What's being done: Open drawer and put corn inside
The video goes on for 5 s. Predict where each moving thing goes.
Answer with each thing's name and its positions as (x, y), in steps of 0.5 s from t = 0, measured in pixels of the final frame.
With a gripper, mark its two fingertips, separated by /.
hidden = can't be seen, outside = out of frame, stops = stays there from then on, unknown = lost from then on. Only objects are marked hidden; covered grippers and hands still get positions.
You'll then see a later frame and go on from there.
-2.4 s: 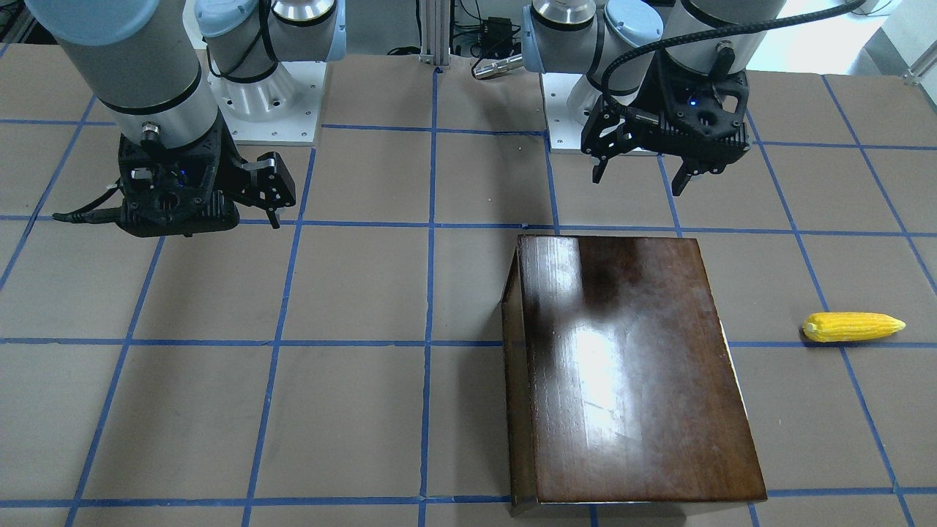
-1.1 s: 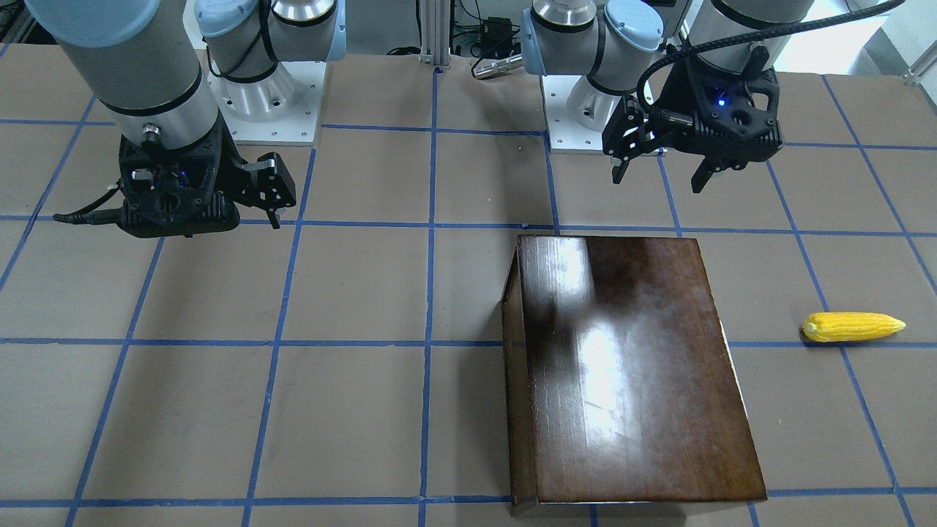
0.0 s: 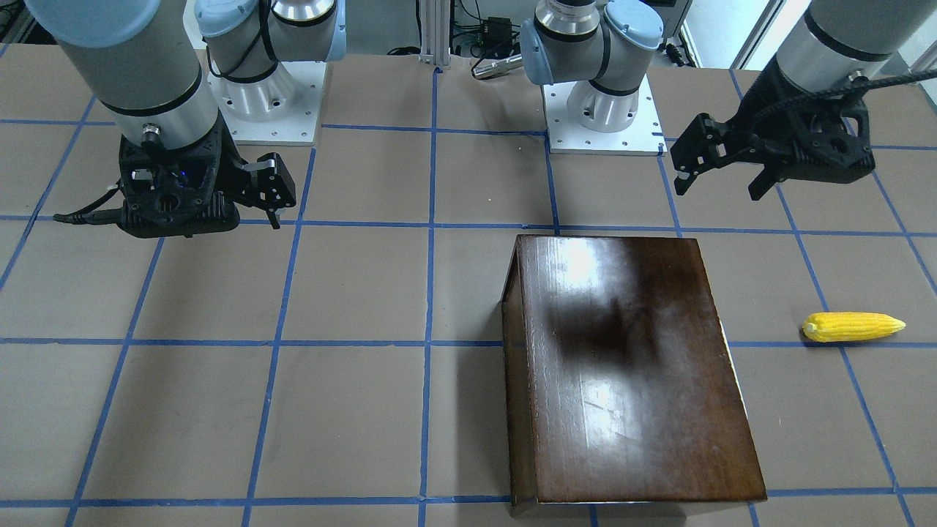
wooden drawer with white handle: hidden hidden hidden hidden hidden hidden hidden hidden (643, 367) (653, 367) (666, 367)
robot's left gripper: (745, 197)/(677, 191) (782, 244)/(719, 235) (818, 316)/(761, 303) (806, 364)/(756, 353) (781, 373)/(736, 365) (768, 377)/(725, 369) (760, 381)/(717, 372) (757, 382)/(715, 373) (765, 384)/(723, 375) (776, 386)/(731, 377) (791, 385)/(744, 378)

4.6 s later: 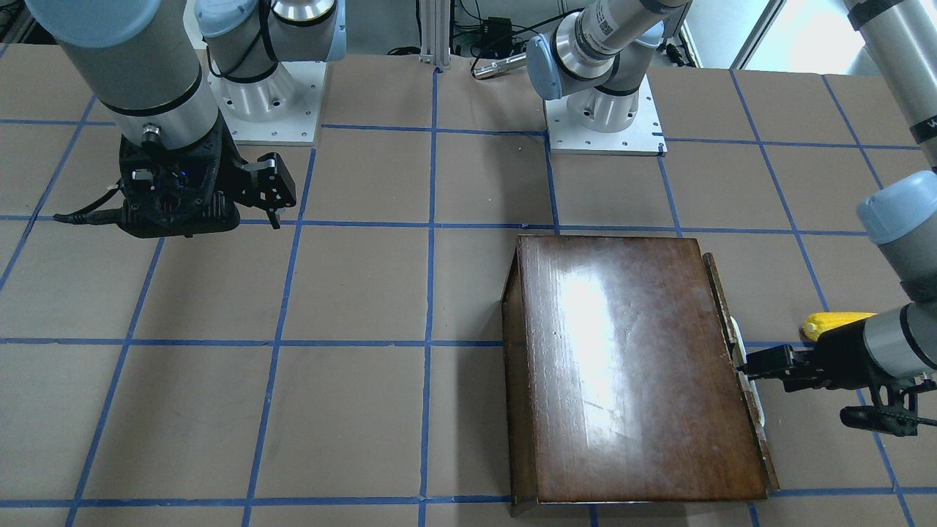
wooden drawer with white handle: (654, 367) (669, 367) (684, 368) (699, 368) (711, 369) stops
robot's left gripper: (779, 386)/(734, 377) (795, 385)/(749, 377) (811, 381)/(766, 375) (826, 376)/(783, 372) (837, 372)/(794, 370) (840, 371)/(798, 369) (860, 370)/(815, 367) (893, 354)/(838, 338) (905, 335)/(853, 298) (912, 346)/(871, 299) (872, 346)/(845, 299)

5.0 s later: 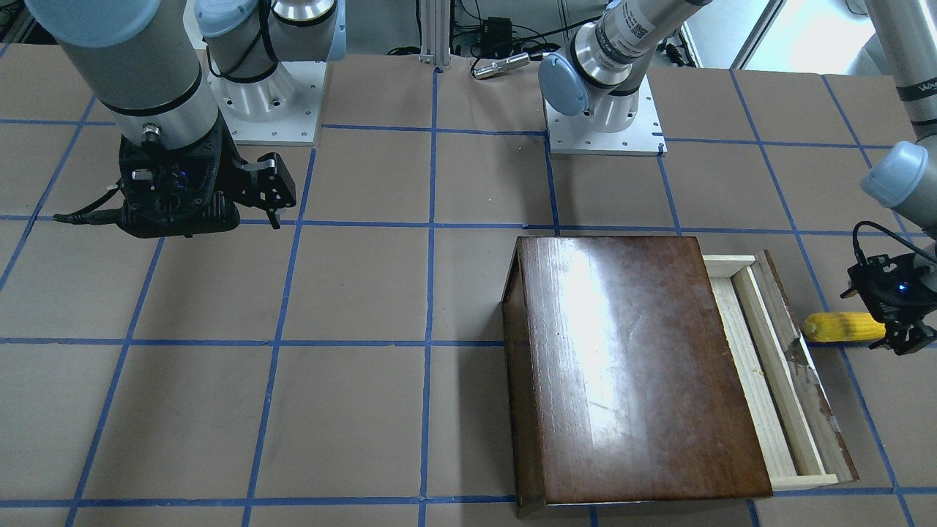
yellow corn cob: (852, 326) (852, 326) (852, 326) (857, 326) (873, 323) (889, 320) (907, 314) (871, 320) (825, 329) (802, 337) (779, 345)
robot's left gripper: (872, 346)/(845, 299) (859, 345)/(838, 298) (851, 347)/(831, 302) (845, 350)/(829, 313) (847, 344)/(838, 324) (882, 340)/(866, 321) (904, 331)/(887, 318) (882, 339)/(862, 331) (820, 348)/(800, 347) (779, 360)/(762, 361) (773, 363)/(756, 363)

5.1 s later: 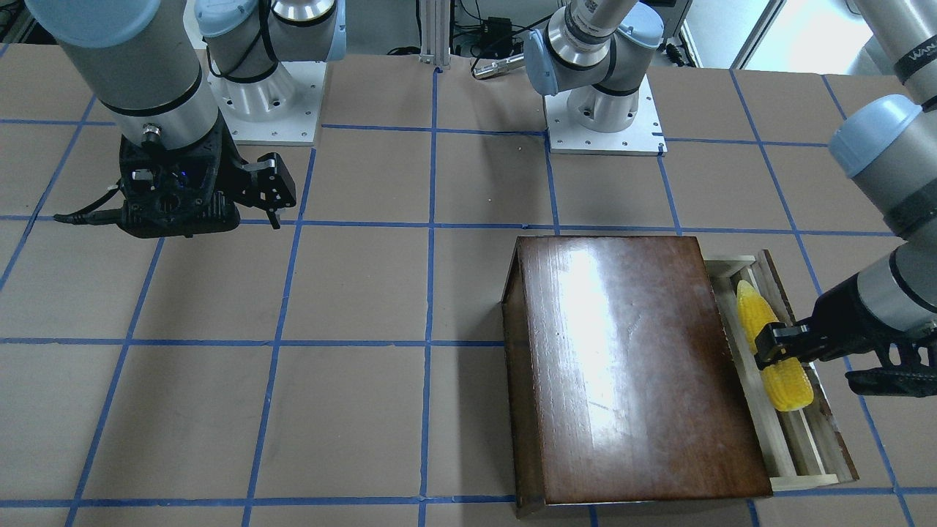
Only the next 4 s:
yellow corn cob: (773, 347) (769, 366) (767, 378) stops
robot's left gripper: (773, 364)/(755, 364) (786, 359)/(751, 358) (807, 345)/(749, 343) (781, 303)/(715, 298) (685, 222)/(611, 210) (668, 177)/(597, 164) (694, 170)/(621, 160) (713, 180)/(637, 171) (712, 188)/(637, 179)

